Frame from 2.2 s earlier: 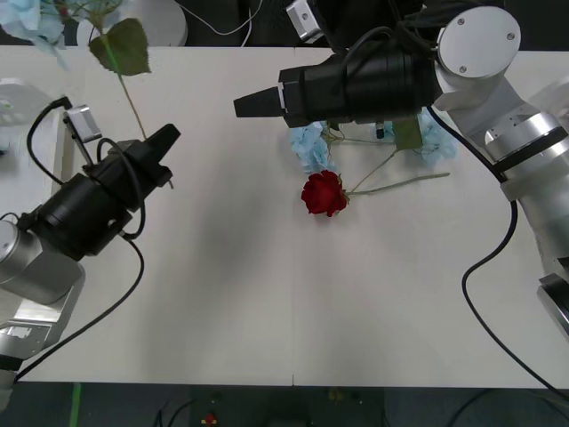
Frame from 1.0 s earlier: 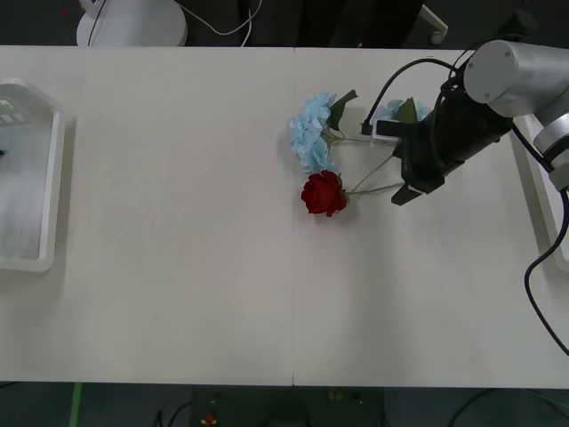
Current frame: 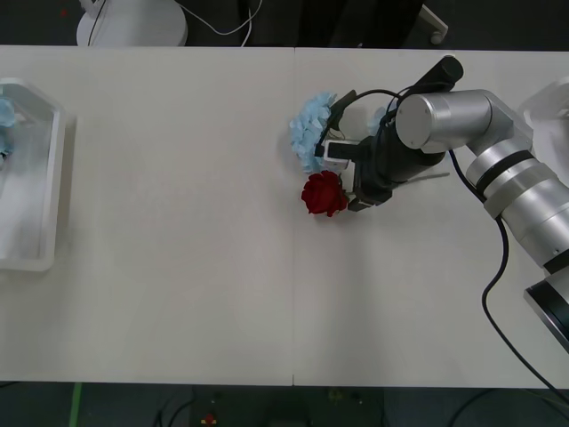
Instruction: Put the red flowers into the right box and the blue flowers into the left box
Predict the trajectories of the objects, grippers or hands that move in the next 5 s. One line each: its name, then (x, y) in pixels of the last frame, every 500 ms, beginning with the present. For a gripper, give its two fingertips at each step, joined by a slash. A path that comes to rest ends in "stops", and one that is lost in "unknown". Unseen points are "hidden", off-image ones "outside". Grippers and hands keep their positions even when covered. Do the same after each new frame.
blue hydrangea flower: (4, 129) (15, 133) stops
blue hydrangea flower: (409, 139) (409, 139) (415, 157) (423, 193) (444, 196) (482, 187) (494, 178) (489, 176) (489, 176) (489, 173) (494, 171)
red rose: (345, 191) (345, 191) (347, 191) (348, 189) (365, 183) (399, 175) (416, 176) stops
robot's left gripper: outside (73, 150)/(57, 158) (147, 165)/(127, 161) (216, 160)/(194, 150) (213, 165)/(190, 155) (214, 163)/(190, 154) (214, 161)/(192, 153) (218, 158)/(198, 151) (215, 156)/(194, 151) (220, 165)/(198, 159) (229, 163)/(207, 158)
robot's right gripper: (350, 204)/(354, 163) (357, 212)/(360, 171) (352, 208)/(354, 186) (353, 197)/(353, 197) (342, 197)/(343, 196) (409, 187)/(409, 186) (411, 200)/(414, 175) (421, 188)/(425, 156) (422, 124)/(454, 147) (481, 142)/(498, 178) (512, 152)/(527, 188)

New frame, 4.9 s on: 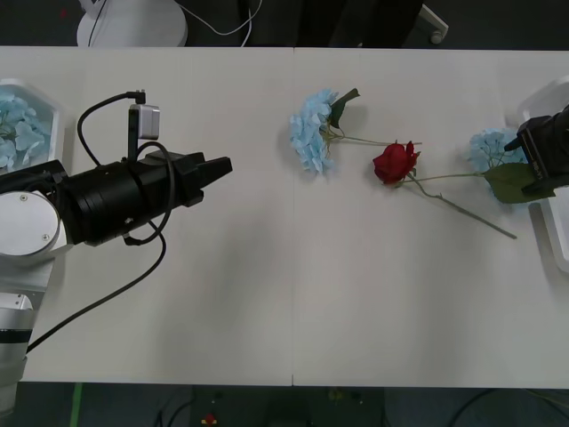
blue hydrangea flower: (494, 171) (491, 172) (491, 172) (491, 172) (490, 170) (488, 167) (504, 126) (493, 82) (401, 63) (288, 52) (219, 48)
red rose: (415, 177) (415, 177) (415, 177) (415, 177) (416, 179) (417, 183) (433, 193) (433, 222) (433, 228) stops
robot's left gripper: (228, 162)/(206, 158) (229, 164)/(206, 159) (227, 167)/(205, 162) (227, 168)/(204, 162) (202, 184)/(182, 175) (192, 173)/(170, 153) (192, 170)/(170, 151) (192, 170)/(170, 150) (192, 173)/(170, 154) (194, 170)/(173, 153) (213, 157)/(195, 147)
robot's right gripper: (510, 150)/(525, 186) (492, 153)/(510, 195) (469, 155)/(487, 196) (462, 152)/(477, 193) (468, 172)/(473, 184) (471, 176)/(471, 176) (511, 140)/(511, 140) (505, 103)/(505, 103) (421, 66)/(421, 66) (284, 70)/(284, 70) (219, 68)/(219, 68)

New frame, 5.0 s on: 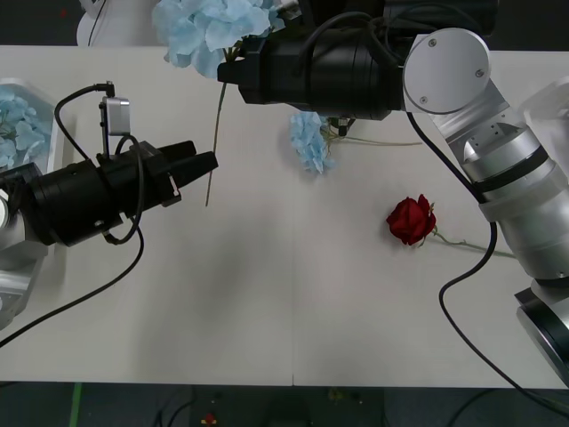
blue hydrangea flower: (219, 48) (213, 53) (176, 50) (138, 46) (108, 43) hidden hidden hidden hidden hidden hidden
robot's left gripper: (213, 157)/(195, 147) (250, 166)/(233, 159) (245, 160)/(245, 160) (240, 156)/(240, 156) (131, 143)/(131, 143) outside outside outside (18, 161)/outside (136, 157)/(118, 161) (144, 156)/(125, 157)
robot's right gripper: (219, 68)/(219, 68) (213, 77)/(214, 77) (212, 79)/(212, 79) (201, 77)/(225, 77) (246, 110)/(282, 98) (407, 184)/(417, 141) (450, 240)/(454, 192) (447, 258)/(456, 218) (432, 259)/(442, 219) (430, 257)/(440, 228) (426, 250)/(434, 229)

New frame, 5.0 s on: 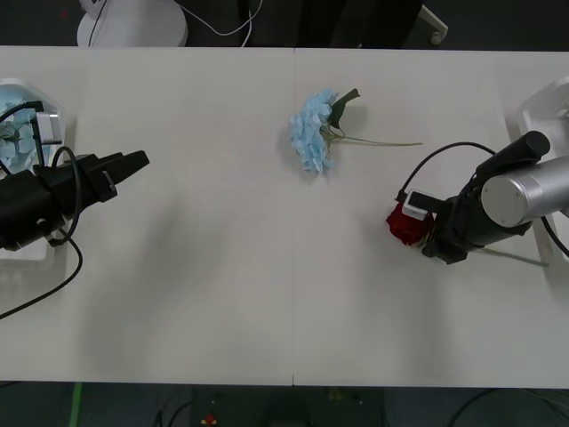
robot's left gripper: (144, 156)/(125, 157) (146, 160)/(125, 160) (147, 161)/(126, 160) (148, 162)/(126, 159) (147, 160)/(124, 157) (148, 163)/(123, 157) (165, 148)/(142, 136) (197, 137)/(173, 109) (204, 162)/(185, 138) (204, 184)/(187, 156) (203, 186)/(184, 157)
robot's right gripper: (426, 250)/(434, 229) (427, 238)/(427, 238) (474, 161)/(475, 161) outside outside outside outside outside (504, 105)/(547, 69) (446, 138)/(458, 93) (395, 151)/(404, 108)

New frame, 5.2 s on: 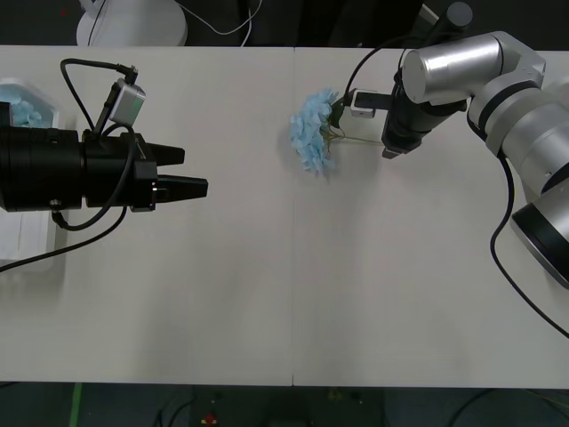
blue hydrangea flower: (327, 130) (327, 130) (327, 130) (326, 131) (325, 132) (325, 133) (324, 135) (323, 135) (322, 134) (320, 133) (313, 156)
robot's right gripper: (386, 152)/(396, 110) (371, 166)/(378, 125) (364, 173)/(370, 132) (353, 172)/(358, 135) (324, 175)/(331, 140) (327, 163)/(328, 161) (328, 188)/(329, 188) (334, 200)/(337, 183) (311, 181)/(322, 147) (315, 164)/(316, 162) (304, 185)/(304, 185)

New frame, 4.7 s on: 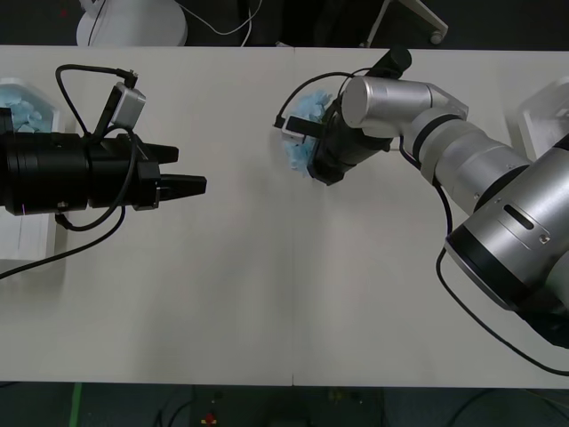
blue hydrangea flower: (320, 133) (309, 171) (321, 207) (320, 206) (320, 206) (320, 206) (320, 202) (316, 177) (288, 121) (277, 41) (228, 28)
robot's left gripper: (202, 182)/(178, 155) (201, 187)/(177, 159) (201, 189)/(177, 160) (201, 189)/(177, 160) (200, 190)/(177, 162) (200, 192)/(177, 163) (200, 192)/(177, 162) (200, 192)/(177, 162) (200, 191)/(176, 161) (202, 185)/(179, 160) (210, 184)/(194, 167)
robot's right gripper: (313, 164)/(313, 163) (305, 203)/(305, 203) (344, 228)/(344, 221) (360, 189)/(363, 159) (362, 210)/(363, 179) (348, 214)/(349, 181) (345, 203)/(345, 188) (345, 193)/(345, 193) (315, 141)/(315, 141) (290, 81)/(290, 81) (228, 44)/(229, 44)

